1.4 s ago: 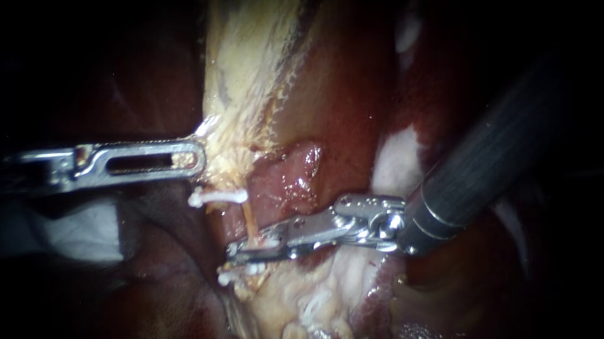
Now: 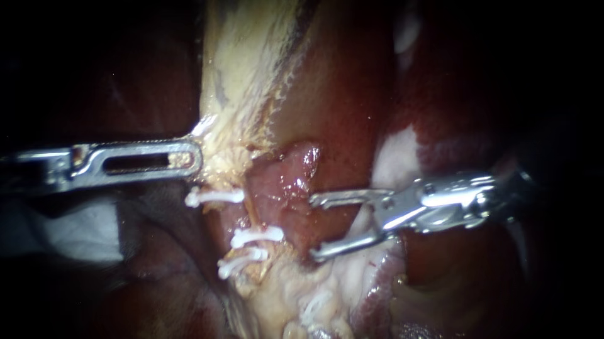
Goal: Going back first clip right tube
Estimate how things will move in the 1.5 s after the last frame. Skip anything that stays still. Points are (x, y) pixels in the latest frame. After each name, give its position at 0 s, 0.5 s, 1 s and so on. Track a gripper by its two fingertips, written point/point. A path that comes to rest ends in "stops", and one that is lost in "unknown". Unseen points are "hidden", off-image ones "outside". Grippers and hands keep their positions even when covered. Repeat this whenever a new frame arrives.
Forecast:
white surgical clip: (257, 236) (269, 232) (282, 229) (290, 229)
yellowish gallbladder with clipped tubes: (247, 99) (258, 99) (271, 99) (281, 99)
left gripper: (201, 153)/(200, 161) (225, 153)/(224, 161) (252, 153)/(251, 161) (273, 153)/(272, 161)
right gripper: (311, 201)/(312, 255) (344, 186)/(348, 243) (366, 177)/(372, 236) (369, 176)/(375, 235)

